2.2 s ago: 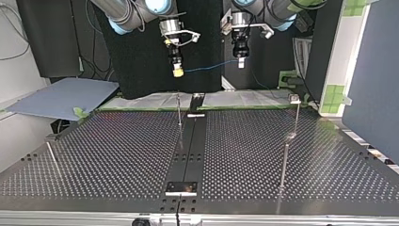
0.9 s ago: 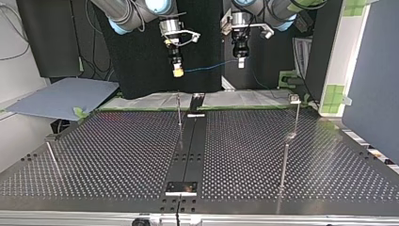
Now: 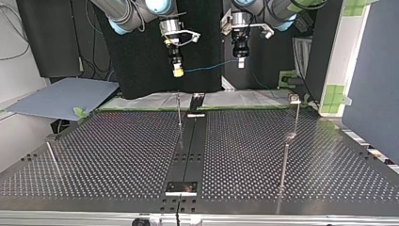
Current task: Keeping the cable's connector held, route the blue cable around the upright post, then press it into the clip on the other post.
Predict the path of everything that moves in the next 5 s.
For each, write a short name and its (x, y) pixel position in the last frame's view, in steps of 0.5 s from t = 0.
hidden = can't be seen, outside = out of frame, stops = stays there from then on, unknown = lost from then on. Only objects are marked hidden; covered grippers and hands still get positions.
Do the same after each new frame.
blue cable: (237, 61) (237, 61) (237, 60) (237, 58) (238, 57) (244, 56) (248, 59) (249, 70) (251, 82) (258, 100) (266, 117)
robot's left gripper: (240, 65) (240, 65) (240, 63) (241, 62) (241, 62) (241, 62) (245, 65) (252, 69) (257, 89) (274, 107) (301, 125)
robot's right gripper: (178, 72) (178, 72) (178, 72) (178, 72) (184, 63) (183, 60) (188, 68) (187, 82) (189, 92) (195, 105) (200, 123)

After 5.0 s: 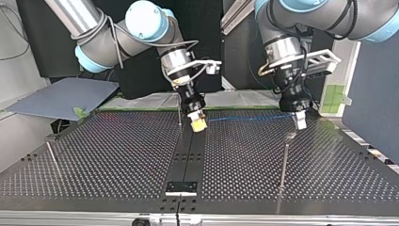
blue cable: (266, 117) (273, 140) (276, 155) (277, 162) (274, 161) (268, 158) (264, 152) (260, 146) (257, 143) (254, 140) (250, 133)
robot's left gripper: (301, 125) (320, 155) (335, 175) (344, 177) (324, 176) (311, 170) (297, 164) (295, 160) stops
robot's right gripper: (200, 123) (195, 143) (195, 155) (195, 158) (192, 155) (195, 148) (199, 131) (204, 117) (206, 106) (203, 93) (200, 83)

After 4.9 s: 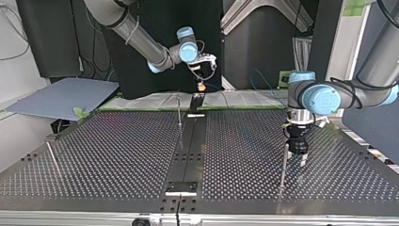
blue cable: (251, 135) (247, 128) (245, 128) (243, 128) (241, 128) (238, 126) (238, 125) (240, 123) (243, 121) stops
robot's left gripper: (296, 160) (297, 160) (298, 160) (298, 160) (298, 160) (299, 160) (300, 160) (301, 160) (302, 160) (303, 158) (304, 150)
robot's right gripper: (201, 84) (197, 77) (189, 72) (177, 67) (169, 59) (163, 58) (159, 59) (154, 67) (157, 71) stops

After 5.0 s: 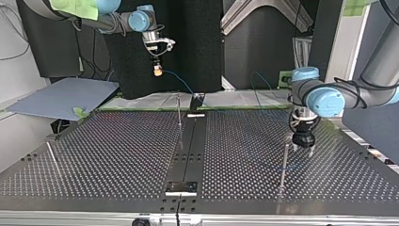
blue cable: (244, 120) (242, 122) (237, 126) (236, 129) (234, 129) (237, 130) (239, 129) (240, 127) (240, 125) (242, 125) (244, 120)
robot's left gripper: (304, 150) (296, 145) (284, 136) (282, 128) (280, 124) (283, 133) (274, 131) (273, 126) (274, 123) (281, 133) (285, 134)

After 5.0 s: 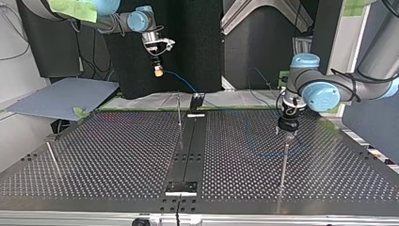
robot's left gripper: (285, 134) (284, 131) (292, 120) (301, 115) (296, 116) (292, 120) (295, 114) (304, 118) (294, 114) (277, 109) (292, 107)

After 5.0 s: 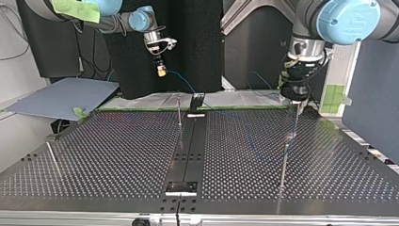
robot's left gripper: (292, 107) (297, 120) (302, 132) (296, 133) (294, 131) (295, 131) (298, 131) (289, 134) (297, 142) (307, 146) (310, 157)

